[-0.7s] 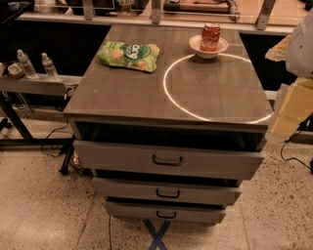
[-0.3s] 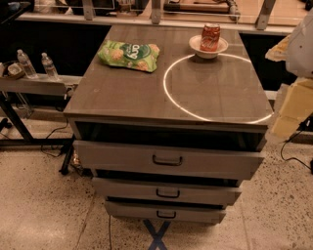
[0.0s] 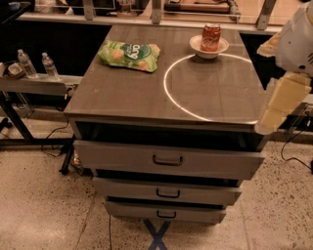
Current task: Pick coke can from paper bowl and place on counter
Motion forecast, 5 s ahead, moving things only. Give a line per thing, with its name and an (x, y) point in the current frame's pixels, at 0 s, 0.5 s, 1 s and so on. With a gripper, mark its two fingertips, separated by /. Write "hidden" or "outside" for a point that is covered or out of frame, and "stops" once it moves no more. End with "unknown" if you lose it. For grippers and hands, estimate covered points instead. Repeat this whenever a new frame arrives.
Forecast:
red coke can: (210, 38) (210, 38) (210, 38) (210, 38) (210, 38) (210, 38) (210, 38) (210, 38) (210, 38) (208, 35) (202, 27)
robot gripper with yellow fingers: (261, 131)/(262, 104) (232, 92)/(235, 71) (222, 70)/(226, 51) (220, 69)/(224, 50) (215, 63)/(220, 46) (210, 55)/(215, 40) (206, 49)/(211, 37) (201, 46)/(206, 34) (200, 41)/(205, 33) (198, 37)/(204, 31) (191, 30)/(198, 22)

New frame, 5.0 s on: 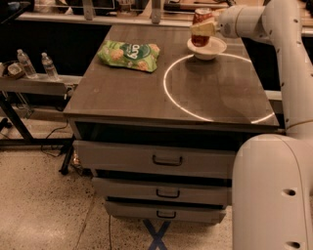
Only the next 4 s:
red coke can: (202, 27) (204, 17) (206, 31) (206, 57) (201, 66) (200, 65) (199, 66) (198, 68) (198, 70)
robot gripper with yellow fingers: (191, 30)/(198, 22) (194, 20)/(200, 11) (196, 34)/(202, 24) (196, 60)/(202, 49) (192, 69)/(198, 58) (191, 68)/(197, 56) (195, 62)/(202, 49) (202, 55)/(209, 40) (209, 48)/(217, 31)

